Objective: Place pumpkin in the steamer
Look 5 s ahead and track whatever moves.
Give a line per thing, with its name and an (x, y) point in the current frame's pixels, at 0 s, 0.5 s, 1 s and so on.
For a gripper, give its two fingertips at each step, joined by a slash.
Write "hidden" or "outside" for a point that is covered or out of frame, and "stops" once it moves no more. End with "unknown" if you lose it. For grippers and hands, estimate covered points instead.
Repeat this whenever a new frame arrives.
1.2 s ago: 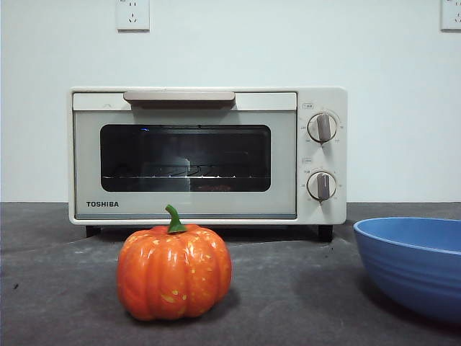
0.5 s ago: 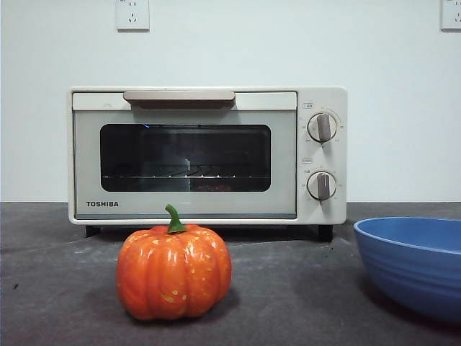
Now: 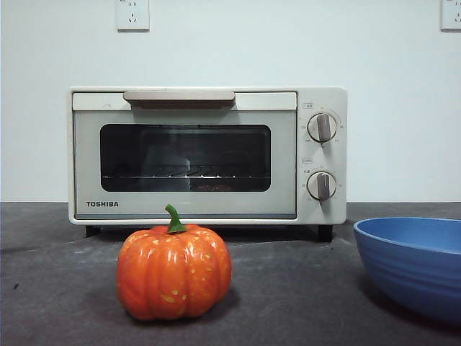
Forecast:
orange pumpkin: (174, 269) (174, 269) (174, 269) (174, 269) (174, 269) (174, 269) (174, 269) (174, 269) (174, 269) (173, 270) (202, 184)
right black gripper: outside outside (443, 23)/(452, 34) (426, 23)/(449, 50) (408, 6)/(443, 45) (349, 0)/(383, 23) (241, 23)/(288, 57) (157, 121)/(223, 149) (122, 226)/(203, 224) (115, 275)/(202, 255) (148, 194)/(235, 181)

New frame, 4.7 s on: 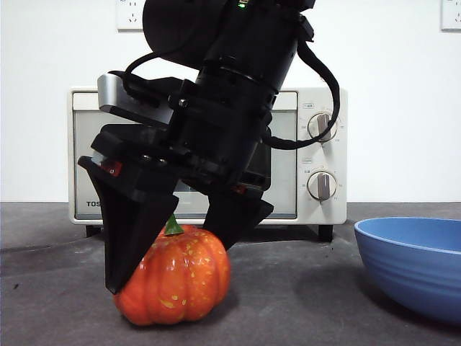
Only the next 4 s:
orange pumpkin: (172, 272) (252, 137) (412, 160) (448, 257) (442, 262) stops
right black gripper: (113, 292)/(203, 265) (201, 141)/(287, 135) (360, 169)/(441, 162) (392, 258)/(458, 251) (373, 206)/(445, 207) (354, 117)/(426, 133) (351, 97)/(422, 116) stops
left black gripper: outside outside outside outside outside (87, 17)/(91, 10) (138, 64)/(143, 57) (164, 89)/(169, 85) (182, 99)/(187, 94)

